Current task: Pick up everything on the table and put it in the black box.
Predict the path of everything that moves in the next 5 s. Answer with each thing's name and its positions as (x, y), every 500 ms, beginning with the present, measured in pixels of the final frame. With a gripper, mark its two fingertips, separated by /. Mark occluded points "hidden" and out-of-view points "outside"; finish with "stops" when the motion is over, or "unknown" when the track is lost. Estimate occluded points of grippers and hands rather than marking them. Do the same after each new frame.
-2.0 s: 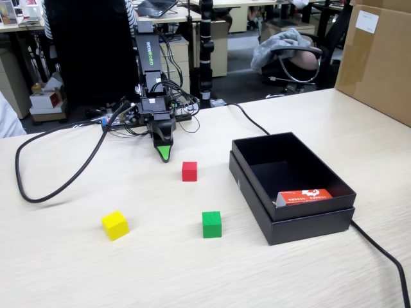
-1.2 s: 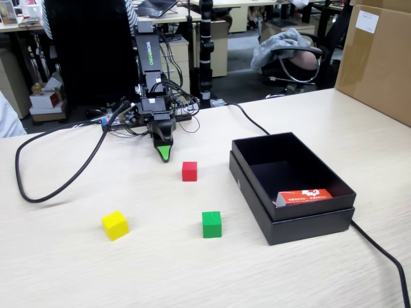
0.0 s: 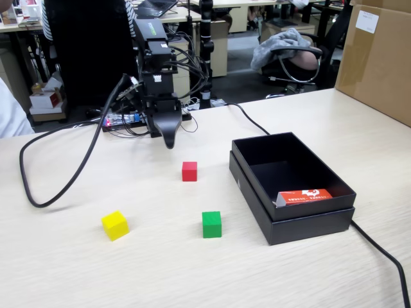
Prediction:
red cube: (189, 171) (189, 171) (189, 171) (189, 171) (190, 172) (209, 146) (253, 120) (277, 163) (276, 171) stops
black robot gripper: (169, 147)/(170, 148) (180, 157)/(181, 164) (186, 165)/(188, 176) (189, 170)/(192, 184) (191, 171)/(193, 183) (208, 146)/(216, 153) (250, 120)/(265, 123) (271, 158)/(288, 162) (255, 160)/(277, 160) (204, 164)/(216, 169) (153, 169)/(155, 177)

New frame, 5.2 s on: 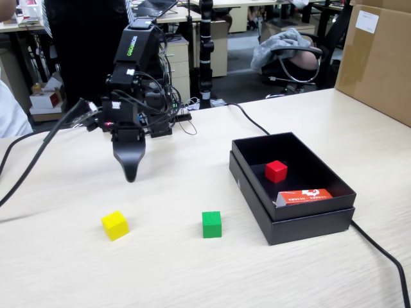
yellow cube: (115, 225) (115, 224) (115, 222) (116, 221) (164, 166) (214, 156) (264, 158) (263, 173) stops
black robot gripper: (133, 171)/(130, 181) (127, 188)/(125, 198) (120, 205)/(119, 216) (114, 222)/(113, 234) (158, 168)/(165, 177) (206, 157)/(217, 166) (256, 158)/(269, 166) (254, 173)/(269, 182) (253, 160)/(276, 160) (222, 162)/(235, 162) (203, 180)/(211, 183)

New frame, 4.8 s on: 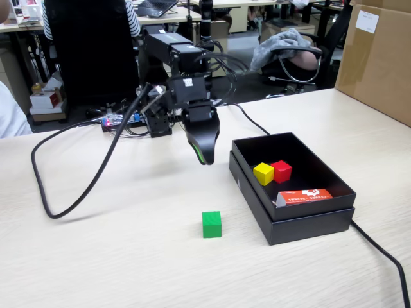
green cube: (212, 225) (212, 225) (212, 225) (212, 222) (211, 218) (208, 184) (248, 137) (265, 152) (271, 159) stops
black robot gripper: (203, 164)/(210, 164) (204, 205)/(211, 212) (207, 217)/(214, 229) (208, 218)/(215, 230) (208, 217)/(215, 228) (205, 184)/(214, 194) (244, 136)/(259, 142) (261, 149)/(277, 155) (264, 153)/(294, 154) (231, 128)/(252, 114) (185, 125)/(190, 106)

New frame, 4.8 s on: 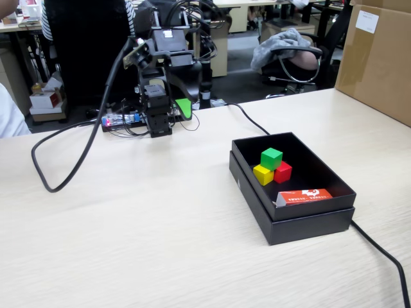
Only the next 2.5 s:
black robot gripper: (188, 119)/(196, 101) (179, 133)/(182, 113) (172, 146)/(171, 125) (169, 155)/(167, 133) (167, 161)/(166, 140) (167, 162)/(165, 144)

